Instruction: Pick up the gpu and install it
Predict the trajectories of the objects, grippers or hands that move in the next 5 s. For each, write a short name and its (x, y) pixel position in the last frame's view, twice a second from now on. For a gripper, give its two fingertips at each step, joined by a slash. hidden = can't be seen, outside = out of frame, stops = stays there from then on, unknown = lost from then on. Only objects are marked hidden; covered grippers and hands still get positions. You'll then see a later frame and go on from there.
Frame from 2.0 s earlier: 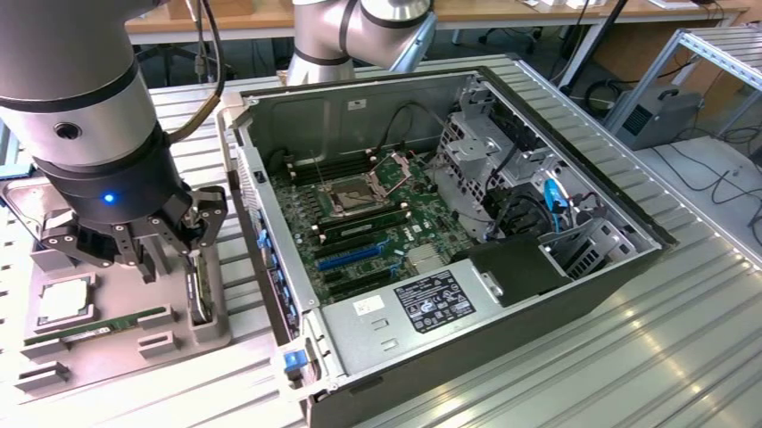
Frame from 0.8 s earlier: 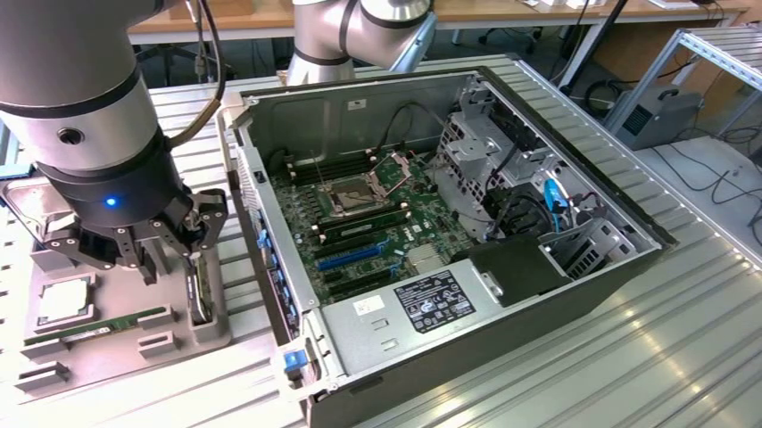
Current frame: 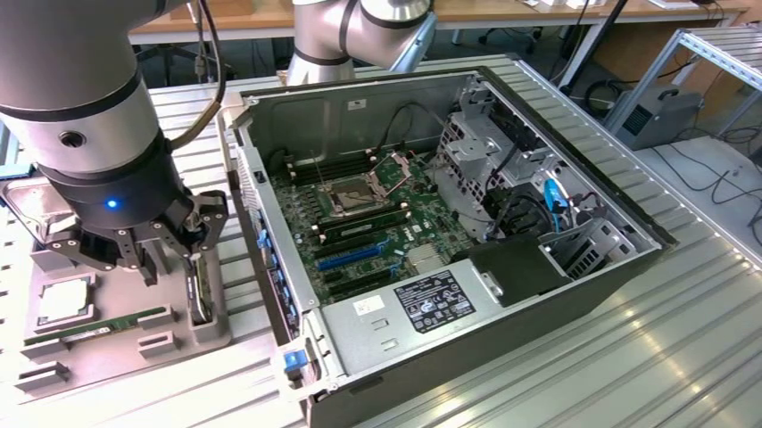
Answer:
gripper: (191, 270)/(156, 278) (191, 271)/(156, 279) (191, 272)/(156, 280) (192, 273)/(157, 281) (194, 277)/(159, 285) (208, 268)/(175, 276) (208, 266)/(175, 273) (207, 263)/(175, 270) (207, 260)/(175, 267) stops

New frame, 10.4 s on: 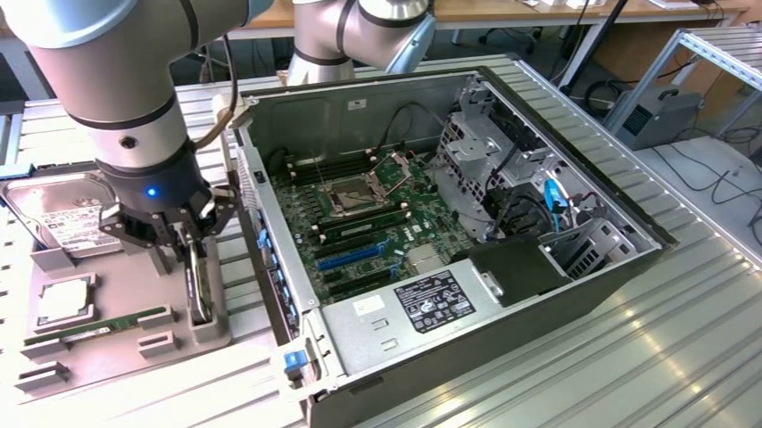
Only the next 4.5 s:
graphics card: (198, 271) (196, 269) (195, 267) (194, 265) (193, 264) (191, 262) (190, 260) (189, 258) stops
gripper: (199, 253)/(183, 257) (199, 251)/(183, 255) (198, 249)/(182, 253) (197, 247)/(181, 250) (196, 245)/(180, 248) (195, 242)/(179, 245) (194, 239)/(178, 242) (193, 236)/(176, 239) stops

